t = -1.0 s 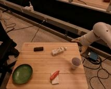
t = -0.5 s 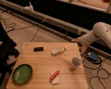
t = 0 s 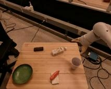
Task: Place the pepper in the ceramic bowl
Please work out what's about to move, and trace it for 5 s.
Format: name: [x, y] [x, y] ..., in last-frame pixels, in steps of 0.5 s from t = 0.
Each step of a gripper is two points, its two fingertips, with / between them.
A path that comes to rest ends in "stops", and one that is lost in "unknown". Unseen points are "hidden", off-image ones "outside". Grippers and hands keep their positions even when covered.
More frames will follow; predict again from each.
robot's right gripper: [80, 54]/[72, 43] [80, 54]/[72, 43] [80, 54]/[72, 43] [76, 57]/[67, 47] [69, 61]/[58, 54] [65, 65]/[53, 60] [65, 65]/[53, 60] [62, 68]/[50, 63] [61, 72]/[50, 66] [61, 76]/[50, 71] [59, 77]/[51, 73]

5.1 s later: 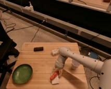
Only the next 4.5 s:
red pepper: [55, 75] [55, 74] [56, 72] [54, 68] [45, 64] [33, 63] [24, 66] [21, 67] [20, 68] [19, 69]
robot's right gripper: [59, 77]/[52, 74] [56, 74]/[56, 73] [56, 71]/[56, 71] [55, 67]/[55, 67] [45, 63]/[45, 63] [34, 62]/[33, 62] [24, 65]/[24, 65] [21, 69]/[19, 68] [25, 69]/[15, 68] [27, 69]/[13, 67]

